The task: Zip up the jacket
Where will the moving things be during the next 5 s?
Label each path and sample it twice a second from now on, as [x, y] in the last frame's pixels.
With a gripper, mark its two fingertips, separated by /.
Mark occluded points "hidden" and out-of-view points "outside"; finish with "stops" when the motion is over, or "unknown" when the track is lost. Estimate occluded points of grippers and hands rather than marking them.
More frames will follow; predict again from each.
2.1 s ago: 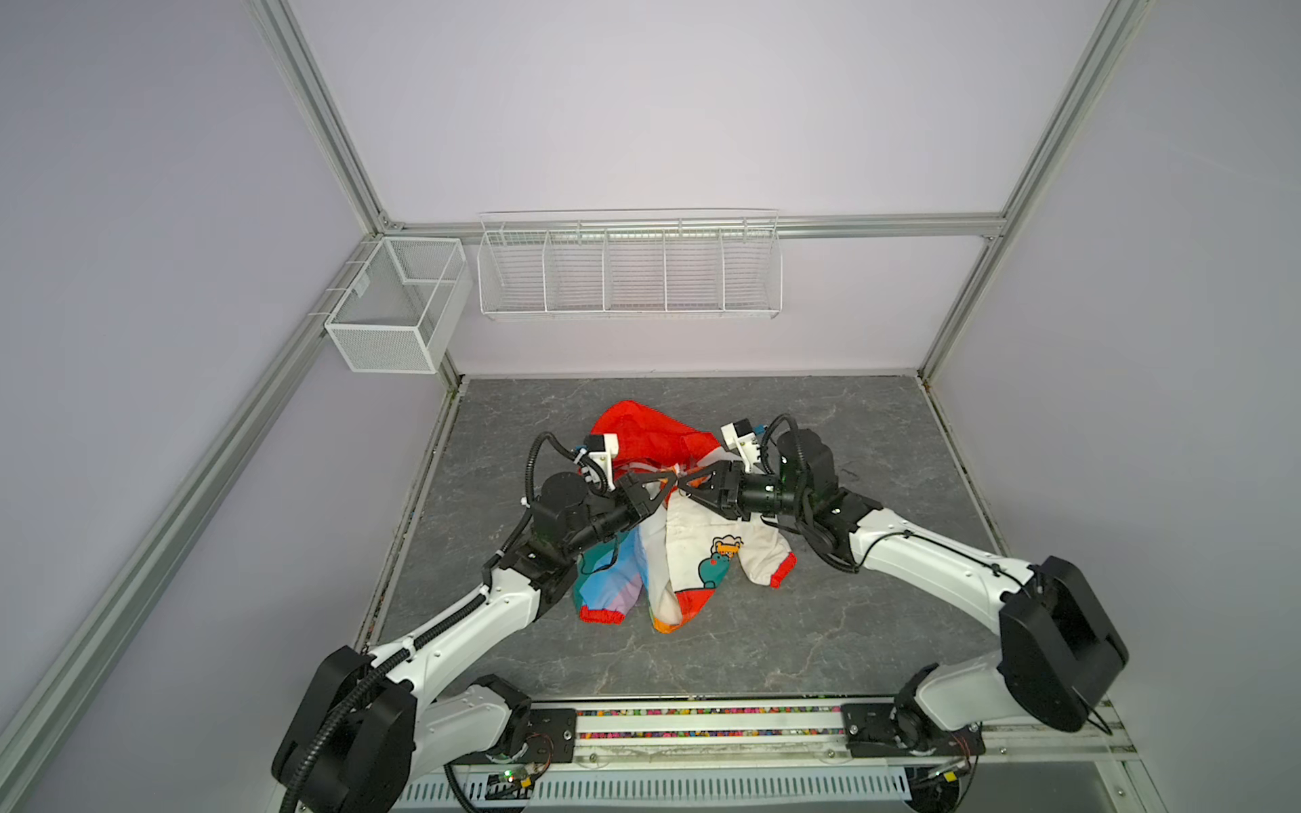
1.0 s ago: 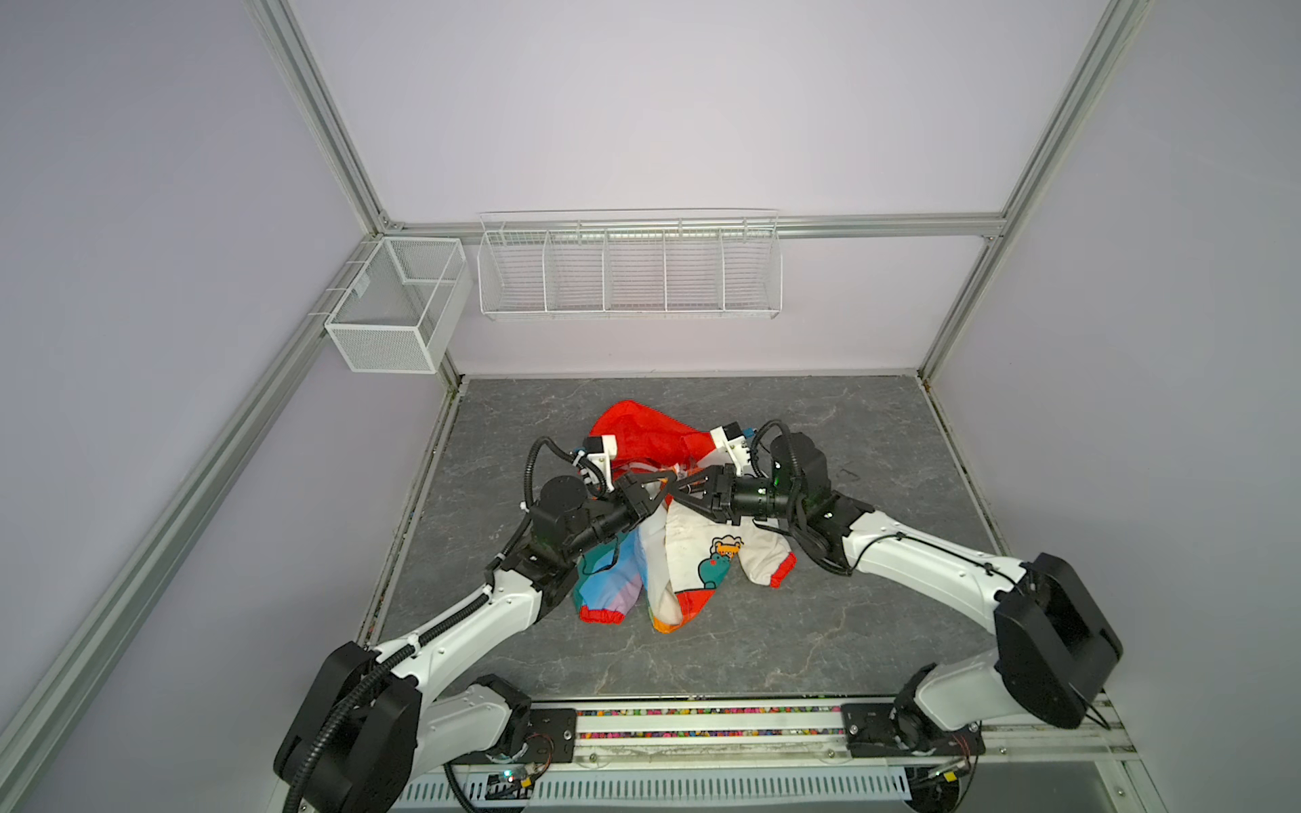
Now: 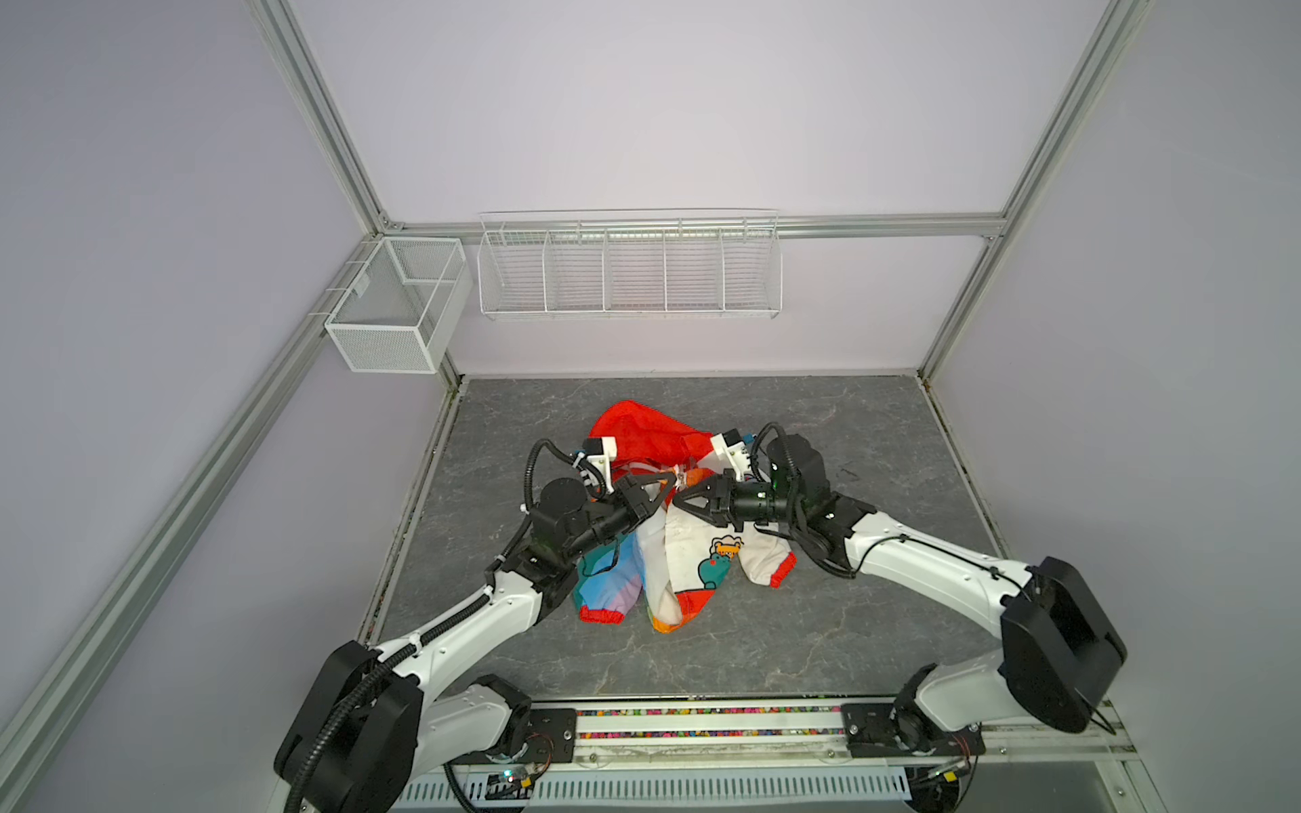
robot's left gripper: [673, 479]/[674, 478] [672, 480]/[673, 480] [673, 482]/[674, 482] [676, 488]/[676, 487] [676, 492]/[677, 491] [675, 496]/[676, 495] [674, 496]/[675, 496] [674, 498]/[674, 497] [674, 506]/[677, 499] [666, 502]/[668, 496] [664, 509]/[664, 507]
robot's right gripper: [672, 500]/[673, 501] [675, 493]/[676, 494] [680, 482]/[681, 484] [684, 473]/[684, 475] [686, 468]/[688, 473] [703, 472]/[719, 484] [683, 496]/[697, 506] [687, 493]/[690, 496] [681, 496]/[682, 497] [674, 500]/[675, 501] [675, 503]/[683, 508]

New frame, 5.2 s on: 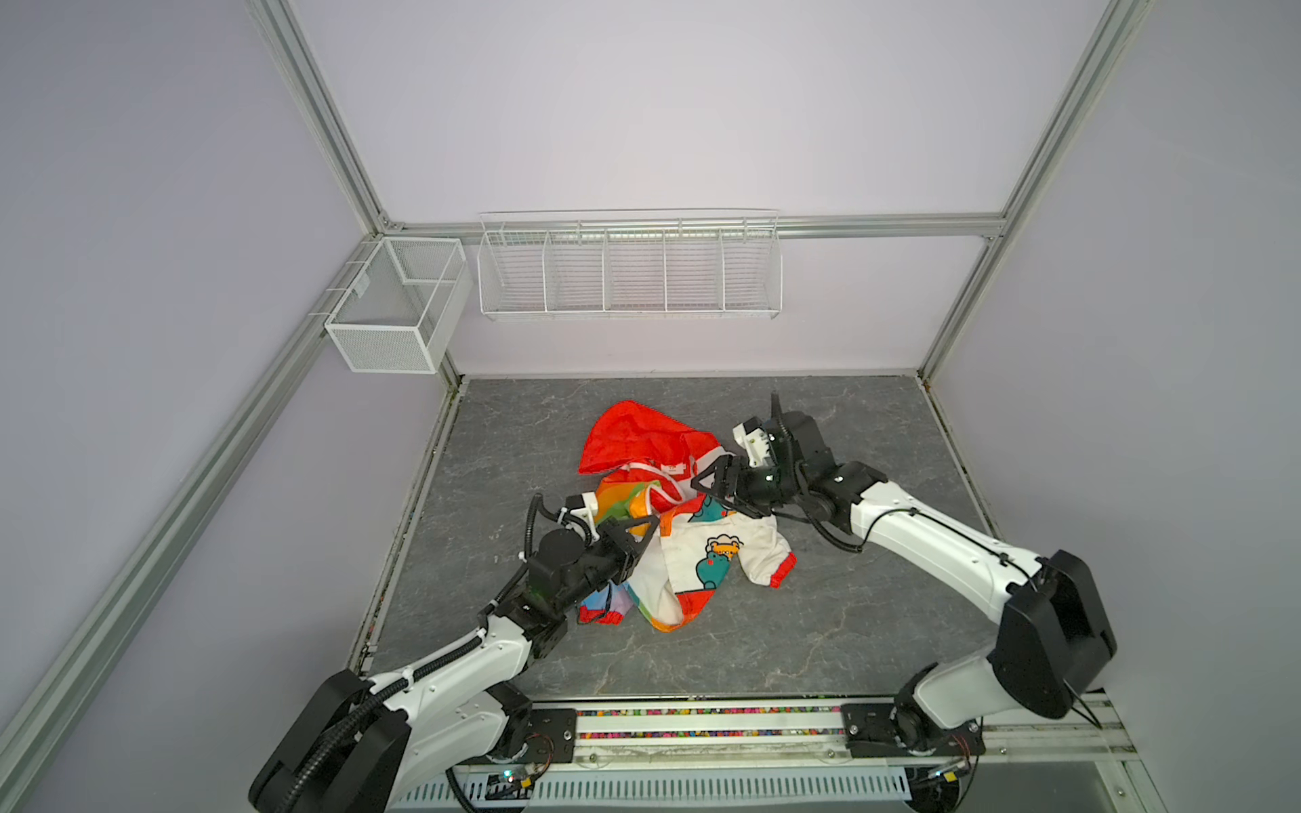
colorful hooded jacket: [673, 516] [675, 516] [674, 516] [673, 516] [680, 517] [715, 510] [736, 510] stops
robot's left gripper: [655, 523]/[656, 521] [650, 575]/[651, 573] [645, 593]/[646, 591] [638, 585]/[639, 583] [628, 580]/[629, 578] [633, 528]/[636, 527] [653, 484]/[655, 484] [647, 520]/[649, 520] stops
robot's right gripper: [692, 483]/[715, 497] [718, 457]/[749, 462] [699, 446]/[729, 447] [698, 446]/[721, 452] [723, 458]/[725, 459] [786, 474]/[787, 475] [817, 506]/[818, 508] [828, 458]/[847, 473] [751, 463]/[770, 472] [742, 468]/[762, 478] [746, 469]/[757, 475]

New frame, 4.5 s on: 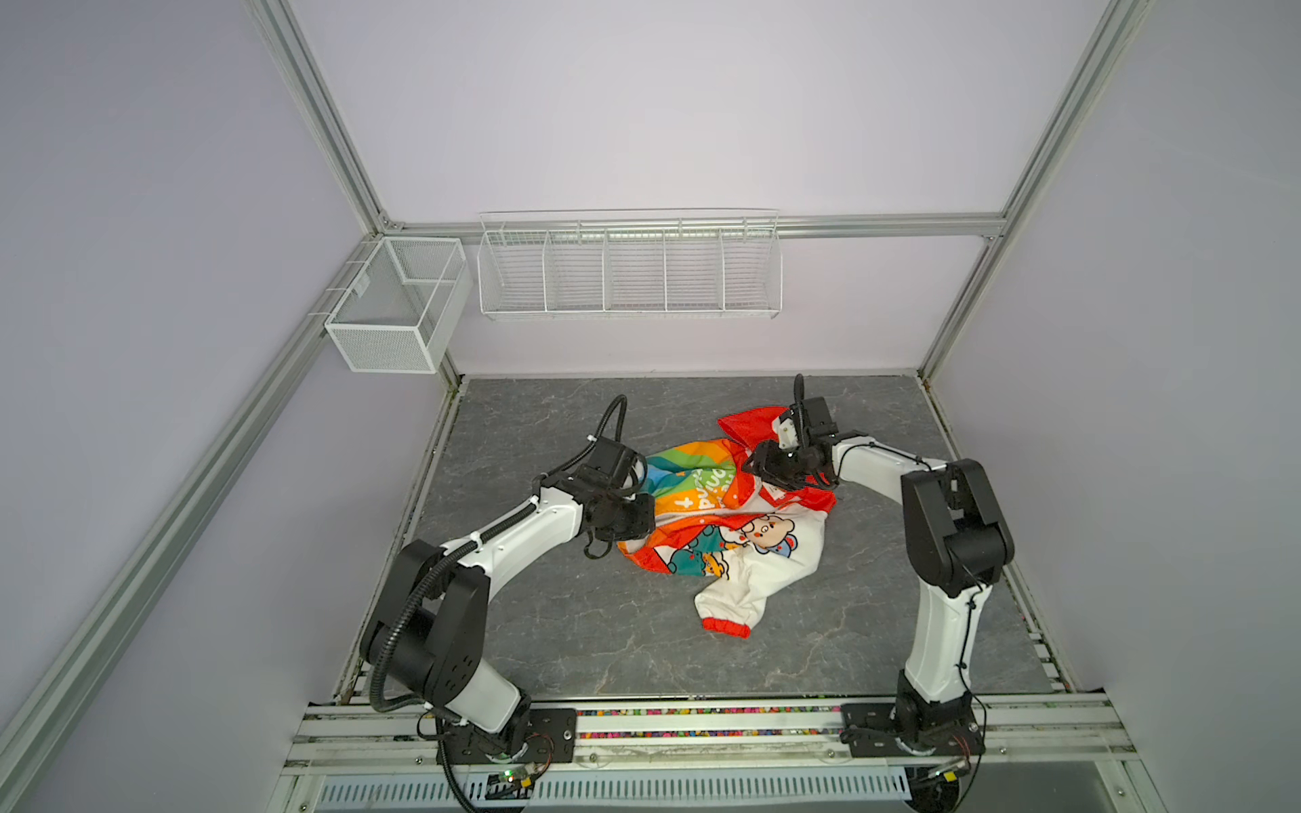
robot's right gripper: [742, 468]/[762, 478] [746, 469]/[757, 475] [766, 453]/[768, 454] [777, 460]/[779, 460] [784, 461]/[802, 468] [806, 483]/[825, 488] [808, 496]/[824, 499] [828, 477]/[830, 477] [822, 466]/[824, 467] [808, 469]/[828, 479] [783, 456]/[805, 466]

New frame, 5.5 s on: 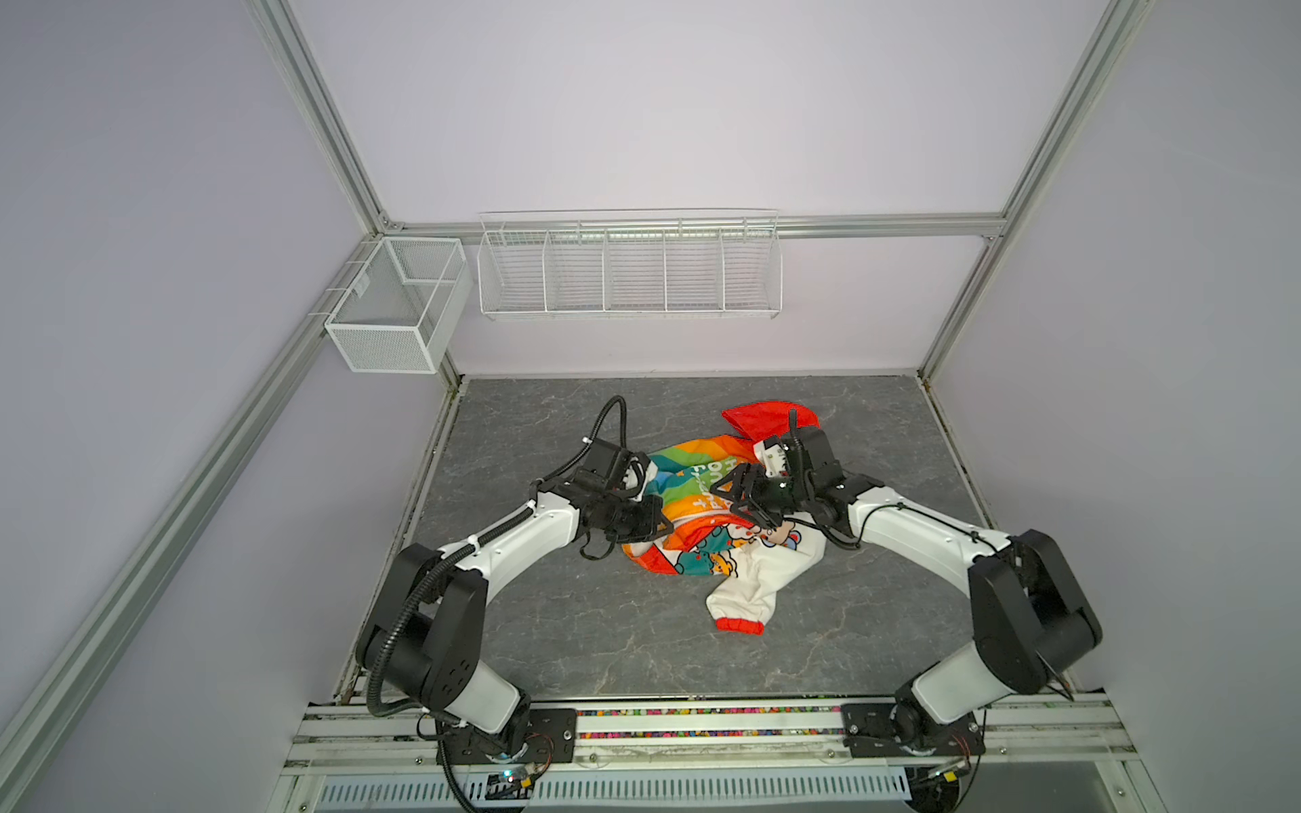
robot's left gripper: [669, 530]/[671, 530] [670, 531]/[672, 531] [672, 532]/[674, 531] [660, 537]/[682, 532] [645, 540]/[667, 532] [648, 529]/[670, 525] [663, 525]/[675, 522] [662, 531]/[679, 526] [667, 530]/[674, 528] [679, 523]/[681, 522] [691, 515]/[692, 514]
robot's right gripper: [710, 490]/[730, 508] [693, 492]/[710, 515] [683, 499]/[700, 523] [686, 505]/[686, 507] [679, 498]/[680, 500] [680, 500]/[681, 502] [681, 498]/[681, 500] [684, 497]/[684, 499] [684, 496]/[685, 498] [691, 496]/[695, 506] [702, 482]/[717, 501]

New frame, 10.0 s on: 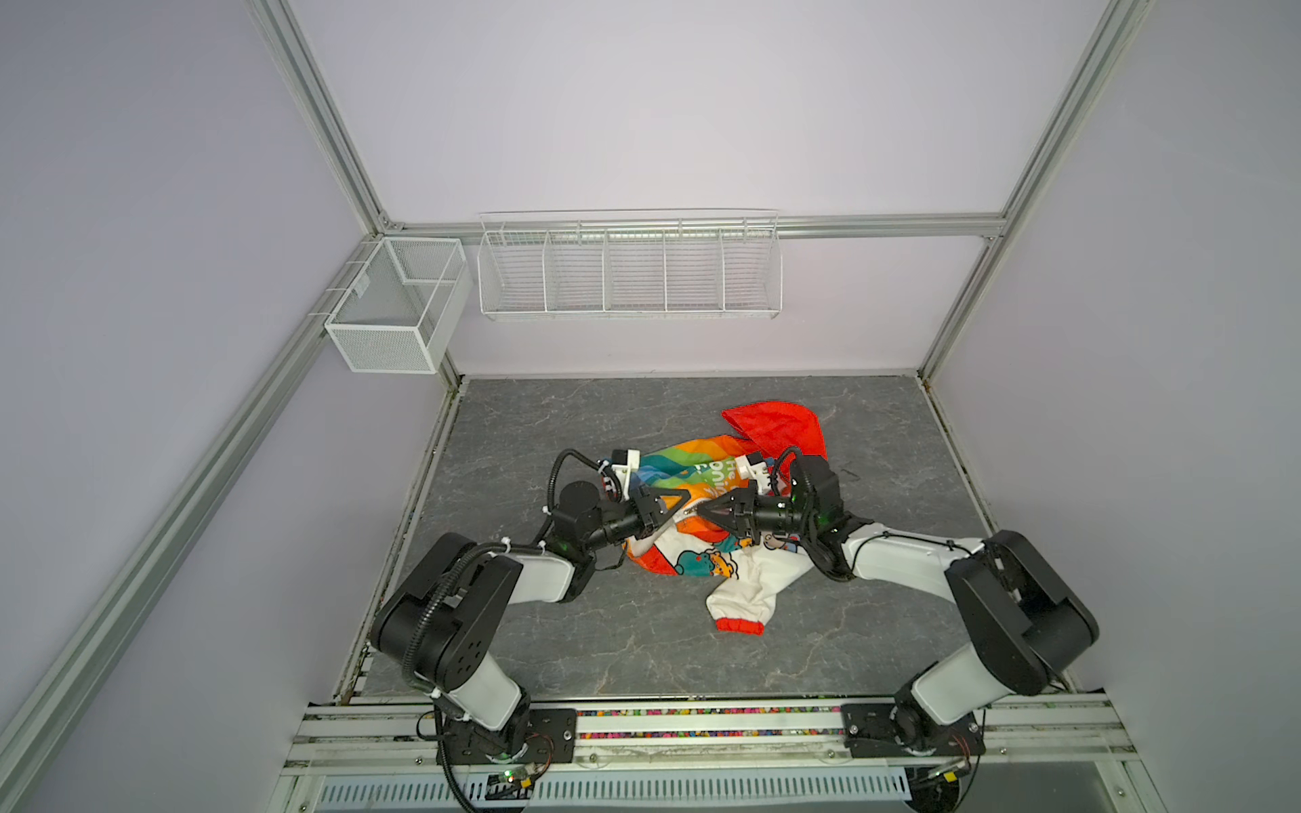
robot's right gripper: [696, 509]/[697, 511] [691, 512]/[691, 513] [694, 509]/[695, 511] [687, 499]/[694, 513] [682, 490]/[689, 509] [679, 486]/[683, 506] [683, 488]/[684, 507] [686, 488]/[687, 506] stops

